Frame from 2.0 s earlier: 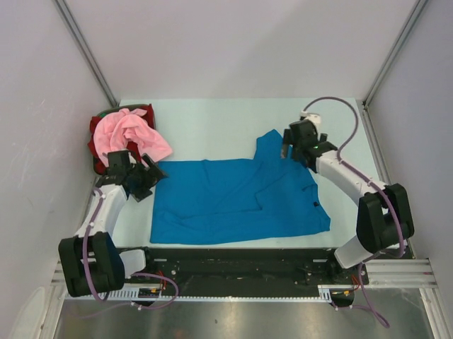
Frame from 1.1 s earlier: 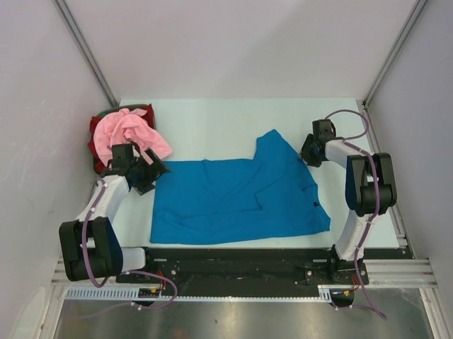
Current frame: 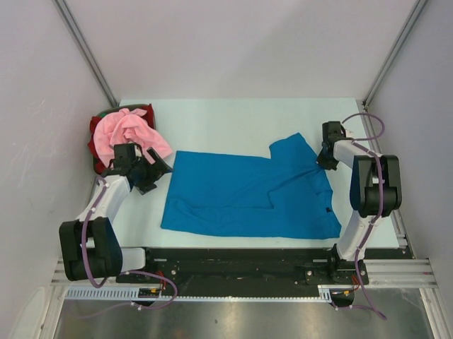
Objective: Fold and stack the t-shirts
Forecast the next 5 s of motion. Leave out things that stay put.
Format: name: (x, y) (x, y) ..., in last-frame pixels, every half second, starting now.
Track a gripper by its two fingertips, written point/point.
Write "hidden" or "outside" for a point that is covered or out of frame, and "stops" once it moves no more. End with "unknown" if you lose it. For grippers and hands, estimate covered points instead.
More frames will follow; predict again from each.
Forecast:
robot's left gripper: (156, 185)/(172, 170) (165, 179)/(182, 165) (179, 146)/(196, 138) (182, 147)/(197, 143) (187, 149)/(195, 147) (192, 149)/(192, 149) (190, 156)/(190, 156) (189, 157)/(189, 157) (189, 158)/(189, 158) (189, 157)/(189, 157) (183, 154)/(183, 154)
robot's right gripper: (325, 168)/(325, 168) (328, 163)/(348, 174) (311, 143)/(332, 154) (297, 144)/(319, 153) (296, 144)/(318, 153) (306, 143)/(327, 153) (309, 137)/(327, 147) (304, 132)/(318, 139) (306, 137)/(314, 140) (312, 140)/(312, 140) (320, 134)/(320, 134)

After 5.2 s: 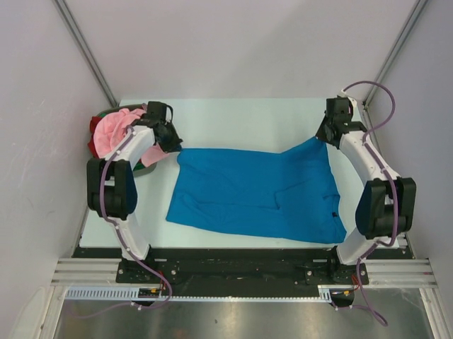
blue t-shirt: (260, 193) (259, 198) (257, 204) (256, 209) (257, 210) (258, 210) (258, 210) (258, 210) (263, 204) (268, 197) (266, 186)
robot's left gripper: (181, 149)/(181, 149) (180, 159)/(180, 159) (177, 171)/(177, 171) (173, 189)/(173, 189) (157, 195)/(179, 187) (165, 182)/(186, 173) (176, 182)/(194, 171) (186, 185)/(204, 175) (184, 185)/(202, 175) (174, 179)/(191, 167) (172, 174)/(189, 162)
robot's right gripper: (323, 137)/(323, 137) (335, 157)/(335, 157) (325, 183)/(325, 183) (317, 204)/(317, 204) (312, 206)/(336, 221) (317, 183)/(339, 200) (325, 183)/(343, 200) (326, 185)/(342, 201) (337, 193)/(337, 193) (338, 171)/(338, 171) (313, 129)/(313, 129)

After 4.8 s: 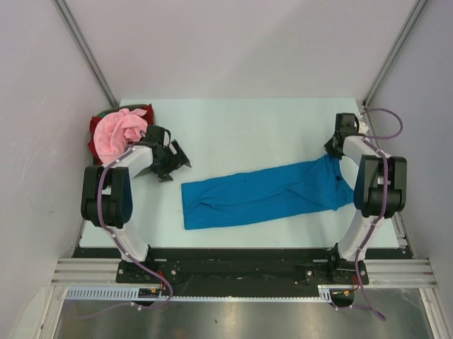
blue t-shirt: (271, 193) (259, 178) (256, 174) (256, 174) (256, 174) (256, 174) (256, 174) (259, 177) (266, 183) (270, 186) (270, 186)
robot's left gripper: (173, 178)/(190, 166) (169, 170)/(187, 157) (169, 175)/(186, 163) (179, 189)/(199, 179) (178, 193)/(197, 183) (175, 194)/(195, 185) (171, 196)/(190, 186) (172, 199)/(191, 190) (179, 199)/(198, 191) (183, 201)/(202, 193) (184, 201)/(203, 194)
robot's right gripper: (330, 152)/(330, 152) (290, 109)/(292, 110) (296, 110)/(317, 118) (266, 155)/(287, 162) (229, 210)/(247, 215) (217, 223)/(235, 229) (212, 224)/(219, 227) (228, 230)/(228, 230) (265, 244)/(265, 244) (255, 224)/(277, 231) (304, 173)/(320, 190)

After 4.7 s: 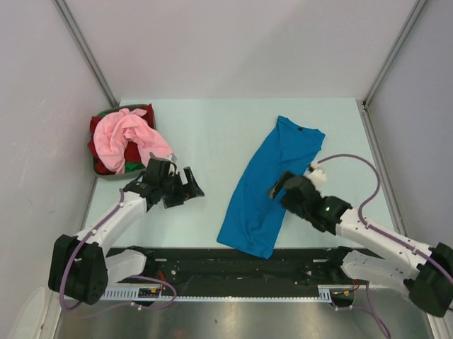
blue t-shirt: (270, 186) (270, 186) (269, 186) (267, 185) (260, 176) stops
robot's left gripper: (184, 202)/(203, 194) (184, 201)/(204, 193) (185, 199)/(205, 191) (186, 199)/(206, 190) (186, 196)/(205, 188) stops
robot's right gripper: (269, 191)/(289, 203) (308, 168)/(323, 186) (310, 145)/(322, 162) (303, 141)/(304, 142) (273, 122)/(274, 123) (271, 119)/(289, 126) (244, 130)/(261, 123) (252, 131)/(262, 125) (253, 134)/(262, 129) (255, 137)/(260, 133) (258, 136)/(258, 136)

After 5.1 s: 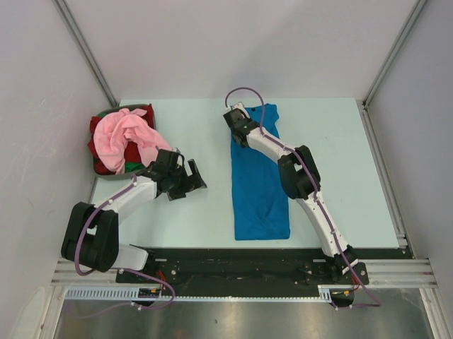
blue t-shirt: (260, 174) (260, 173) (260, 173) (260, 173) (260, 173) (260, 173) (259, 175) (257, 177) (256, 178) stops
robot's left gripper: (186, 195)/(205, 186) (186, 195)/(205, 186) (186, 194)/(205, 186) (191, 198)/(211, 191) (213, 223)/(232, 221) (234, 228)/(251, 227) (240, 231)/(240, 231) (233, 235)/(233, 235) (233, 235)/(233, 235) (233, 235)/(233, 235) (224, 241)/(224, 241)
robot's right gripper: (259, 135)/(259, 135) (279, 133)/(282, 133) (268, 139)/(288, 141) (259, 140)/(281, 143) (259, 182)/(283, 185) (268, 193)/(291, 197) (270, 199)/(293, 204) (275, 216)/(296, 224) (277, 236)/(289, 241) (280, 239)/(281, 239) (284, 240)/(284, 240)

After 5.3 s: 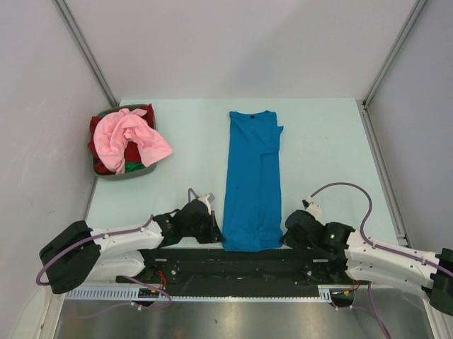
blue t-shirt: (253, 182) (254, 176) (254, 162) (254, 159) stops
robot's left gripper: (225, 239)/(225, 239) (234, 225)/(234, 225) (235, 192)/(235, 192) (238, 184)/(238, 184) (233, 171)/(233, 171) (234, 162)/(236, 161) (212, 146)/(225, 133) (213, 191)/(228, 182) (216, 197)/(229, 189) (227, 197)/(229, 196) (230, 196)/(230, 196)
robot's right gripper: (282, 240)/(282, 240) (276, 222)/(276, 222) (280, 190)/(280, 190) (276, 175)/(276, 175) (275, 170)/(275, 170) (273, 157)/(278, 161) (272, 131)/(287, 144) (271, 170)/(292, 178) (278, 188)/(299, 196) (281, 193)/(301, 202) (276, 191)/(293, 201)

